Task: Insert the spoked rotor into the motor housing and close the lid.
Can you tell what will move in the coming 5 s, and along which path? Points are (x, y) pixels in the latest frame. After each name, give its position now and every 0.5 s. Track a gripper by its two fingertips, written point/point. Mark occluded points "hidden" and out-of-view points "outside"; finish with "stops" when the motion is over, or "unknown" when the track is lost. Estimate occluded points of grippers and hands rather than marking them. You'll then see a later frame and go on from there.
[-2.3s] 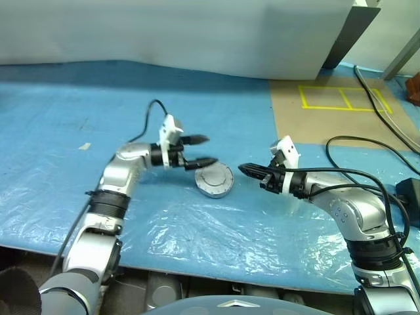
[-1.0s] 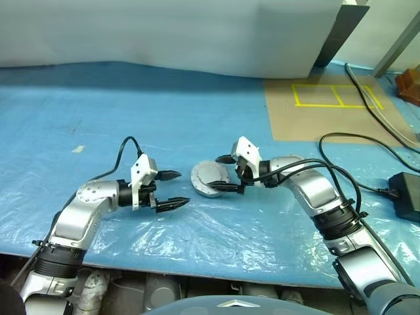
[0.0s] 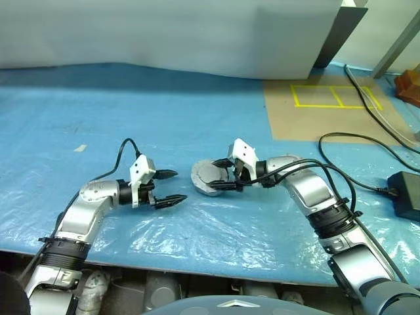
round silver lid: (210, 175) (211, 176) (214, 177) (213, 178) (213, 179) (214, 179) (217, 180) (219, 182) stops
round silver motor housing: (211, 179) (212, 180) (214, 181) (213, 181) (213, 182) (214, 183) (217, 184) (218, 186) stops
left gripper: (178, 173)/(188, 196) (172, 179)/(179, 202) (172, 179)/(178, 202) (171, 179)/(178, 203) (186, 159)/(196, 181) (192, 153)/(203, 175) (190, 164)/(197, 188) stops
right gripper: (206, 184)/(211, 163) (208, 184)/(214, 162) (211, 186)/(216, 164) (209, 186)/(214, 165) (210, 187)/(216, 166) (211, 188)/(217, 166) (214, 188)/(220, 168) (217, 189)/(222, 170) (216, 190)/(222, 170) (218, 191)/(223, 170) (217, 195)/(220, 171)

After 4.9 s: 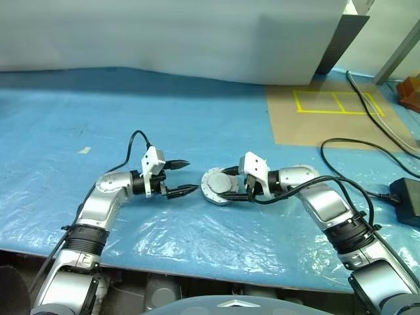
left gripper: (190, 163)/(199, 186) (194, 167)/(201, 191) (196, 172)/(204, 196) (198, 173)/(205, 198) (198, 173)/(205, 198) (197, 161)/(205, 186) (225, 173)/(228, 178) (224, 174)/(225, 176) (222, 178)/(223, 180) (222, 173)/(222, 176) (220, 171)/(221, 174)
right gripper: (217, 195)/(220, 171) (217, 193)/(222, 171) (218, 190)/(223, 170) (217, 189)/(223, 169) (220, 193)/(226, 171) (220, 192)/(226, 171) (221, 192)/(226, 171) (222, 192)/(227, 171) (222, 192)/(228, 171) (223, 192)/(232, 169) (231, 177)/(243, 159)

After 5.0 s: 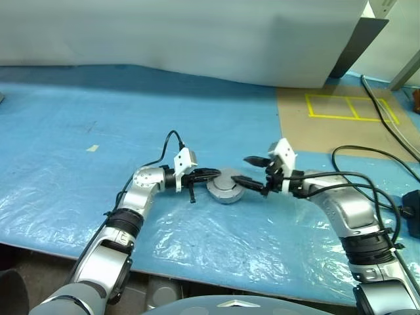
round silver lid: (225, 184) (224, 183) (223, 184) (221, 185) (217, 180) (211, 170) (206, 160) (202, 148) stops
round silver motor housing: (225, 188) (224, 188) (223, 188) (222, 188) (217, 182) (211, 172) (206, 162) (202, 150) stops
left gripper: (220, 171)/(221, 174) (215, 171)/(215, 173) (215, 171)/(215, 174) (215, 171)/(215, 174) (209, 167)/(209, 170) (200, 160)/(199, 163) (189, 155)/(186, 159) (186, 159)/(183, 165) (202, 150)/(198, 157) (213, 140)/(208, 148) (212, 140)/(208, 148)
right gripper: (231, 177)/(243, 159) (231, 186)/(236, 190) (231, 184)/(235, 188) (232, 182)/(236, 186) (228, 173)/(232, 178) (223, 160)/(227, 166) (220, 149)/(223, 156) (217, 138)/(220, 146) (217, 139)/(220, 147) stops

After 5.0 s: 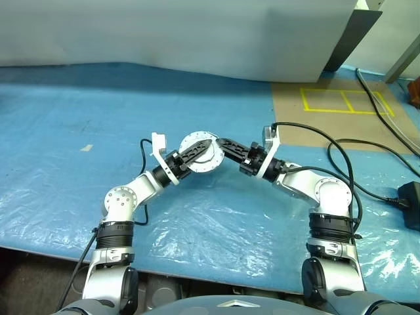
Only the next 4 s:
round silver lid: (201, 152) (189, 133) (151, 121) (109, 127) (86, 136) (53, 144) (50, 147) (43, 150) (39, 152)
round silver motor housing: (202, 154) (189, 135) (152, 124) (111, 130) (88, 139) (55, 147) (52, 150) (47, 153) (43, 155)
left gripper: (212, 140)/(208, 148) (195, 121)/(193, 129) (153, 109)/(151, 118) (114, 117)/(104, 126) (100, 128)/(77, 135) (68, 136)/(40, 142) (92, 138)/(71, 142) (154, 133)/(158, 144) (201, 141)/(216, 159)
right gripper: (216, 140)/(219, 150) (214, 138)/(217, 147) (212, 138)/(214, 146) (209, 141)/(212, 148) (206, 145)/(210, 152) (203, 149)/(208, 155) (207, 150)/(213, 154) (221, 147)/(229, 147) (229, 152)/(239, 148)

